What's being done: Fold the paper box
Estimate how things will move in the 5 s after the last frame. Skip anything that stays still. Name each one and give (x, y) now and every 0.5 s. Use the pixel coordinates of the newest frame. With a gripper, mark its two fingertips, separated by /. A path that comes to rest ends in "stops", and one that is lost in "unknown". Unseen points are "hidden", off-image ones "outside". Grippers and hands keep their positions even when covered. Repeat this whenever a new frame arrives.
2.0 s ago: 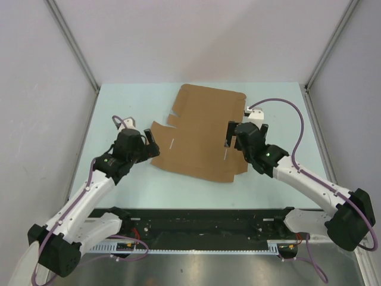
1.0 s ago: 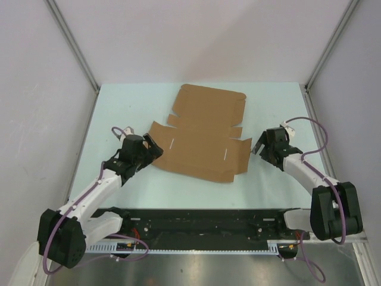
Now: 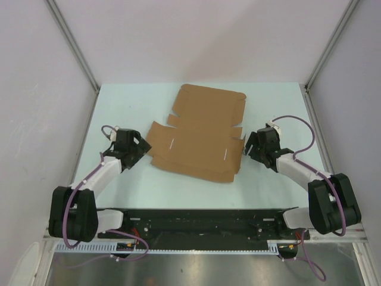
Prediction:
brown cardboard box blank: (201, 135) (199, 135) (199, 135) (200, 135) (200, 135) (201, 133) (204, 129) (210, 134) (213, 146) (209, 151) (208, 151)
robot's left gripper: (135, 160)/(148, 147) (131, 149)/(143, 136) (134, 159)/(145, 146) (130, 162)/(142, 148) (129, 163)/(140, 149) (130, 164)/(141, 150) (130, 164)/(142, 151) (131, 164)/(143, 151) (137, 166)/(149, 154) (154, 170)/(167, 161) (153, 170)/(166, 160)
robot's right gripper: (243, 151)/(257, 157) (237, 149)/(250, 154) (235, 146)/(250, 151) (201, 157)/(217, 149) (189, 181)/(199, 165) (189, 176)/(195, 166) (195, 163)/(197, 161) (198, 158)/(199, 157) (187, 167)/(187, 167) (178, 170)/(178, 170) (193, 145)/(204, 144)

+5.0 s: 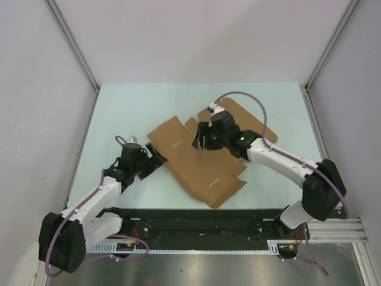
brown cardboard box blank: (208, 151) (208, 151) (207, 150) (206, 148) (207, 152) (212, 161) (213, 165) (214, 166) (214, 166) (214, 165) (212, 159)
robot's left gripper: (153, 170)/(166, 160) (159, 179)/(169, 171) (175, 154)/(175, 154) (170, 117)/(170, 117) (172, 116)/(172, 116) (203, 110)/(203, 110) (220, 105)/(224, 123) (166, 106)/(187, 107) (147, 145)/(163, 137) (166, 143)/(170, 142) (185, 104)/(185, 104)
robot's right gripper: (193, 145)/(205, 144) (214, 140)/(225, 139) (222, 141)/(233, 140) (231, 132)/(244, 133) (236, 130)/(252, 131) (241, 128)/(258, 130) (254, 123)/(271, 127) (249, 121)/(265, 125) (241, 125)/(257, 129) stops

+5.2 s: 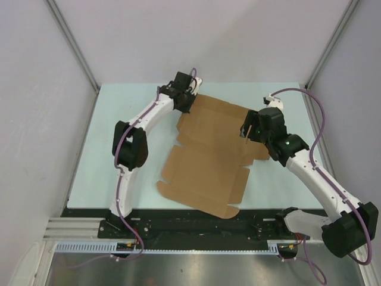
brown cardboard box blank: (212, 156) (198, 176) (198, 173) (198, 172) (197, 173) stops
robot's left gripper: (187, 111)/(187, 111) (187, 125)/(187, 125) (186, 122)/(186, 122) (186, 122)/(186, 122) (184, 120)/(186, 121) (181, 100)/(192, 106) (194, 113)/(200, 120) (197, 111)/(201, 114) (202, 118)/(204, 119) (195, 115)/(202, 121) (184, 109)/(192, 113)
robot's right gripper: (242, 128)/(256, 131) (228, 118)/(242, 117) (225, 120)/(237, 118) (219, 121)/(229, 119) (217, 118)/(220, 118) (216, 120)/(217, 119) (216, 119)/(217, 119) (215, 120)/(215, 120) (212, 117)/(213, 117) (213, 122)/(221, 120) (221, 125)/(224, 124)

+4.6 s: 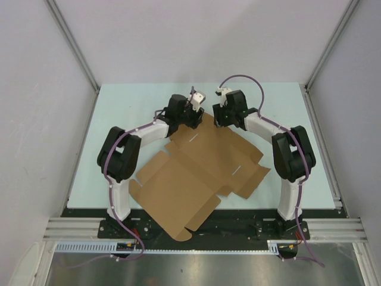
brown cardboard box blank: (195, 173) (194, 173) (193, 173) (191, 172) (191, 170) (191, 170) (191, 170) (190, 172) (189, 174) (192, 171) (194, 162)
robot's left gripper: (194, 115)/(201, 120) (182, 107)/(191, 111) (186, 105)/(194, 109) (197, 111)/(203, 115) (197, 108)/(206, 117) (200, 100)/(209, 112) (202, 112)/(208, 119) (207, 119)/(207, 119) (204, 125)/(204, 125) (205, 120)/(205, 120) (213, 110)/(213, 110)
robot's right gripper: (215, 123)/(223, 121) (221, 125)/(223, 125) (218, 124)/(218, 124) (218, 123)/(218, 123) (220, 123)/(220, 123) (220, 123)/(220, 123) (220, 123)/(220, 123) (219, 122)/(219, 122) (217, 126)/(217, 126) (214, 123)/(217, 121) (220, 117)/(224, 116)

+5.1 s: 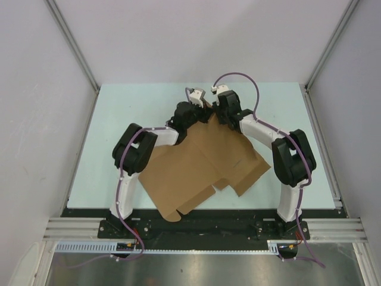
brown cardboard box blank: (194, 161) (188, 157) (188, 156) (188, 156) (188, 156) (188, 156) (188, 156) (189, 160) (188, 162) stops
robot's left gripper: (214, 109)/(214, 109) (213, 111)/(214, 111) (190, 101)/(204, 106) (162, 115)/(175, 113) (174, 126)/(185, 126) (170, 124)/(182, 125) (181, 128)/(185, 129) (185, 135)/(188, 136) (183, 142)/(186, 144) (183, 145)/(191, 150) (174, 123)/(188, 128)
robot's right gripper: (220, 117)/(224, 116) (220, 118)/(220, 118) (220, 117)/(220, 117) (221, 116)/(221, 116) (221, 116)/(221, 116) (220, 116)/(220, 116) (220, 116)/(220, 116) (218, 118)/(218, 118) (217, 119)/(217, 119) stops

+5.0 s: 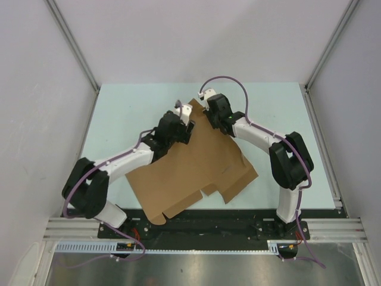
brown cardboard box blank: (186, 163) (185, 166) (189, 165) (194, 162) (195, 164) (194, 168) (193, 172) (193, 173) (193, 174) (193, 173) (193, 168)
robot's left gripper: (175, 125)/(188, 131) (154, 88)/(170, 88) (154, 96)/(168, 94) (165, 100)/(177, 98) (179, 104)/(188, 103) (185, 112)/(191, 113) (183, 115)/(189, 118) (180, 118)/(188, 123) (183, 124)/(191, 130) (181, 125)/(190, 132) (176, 124)/(186, 130)
robot's right gripper: (215, 120)/(215, 120) (211, 119)/(211, 119) (210, 118)/(210, 118) (210, 111)/(210, 111) (211, 113)/(211, 113) (209, 115)/(209, 115) (206, 117)/(206, 117) (205, 118)/(205, 118) stops

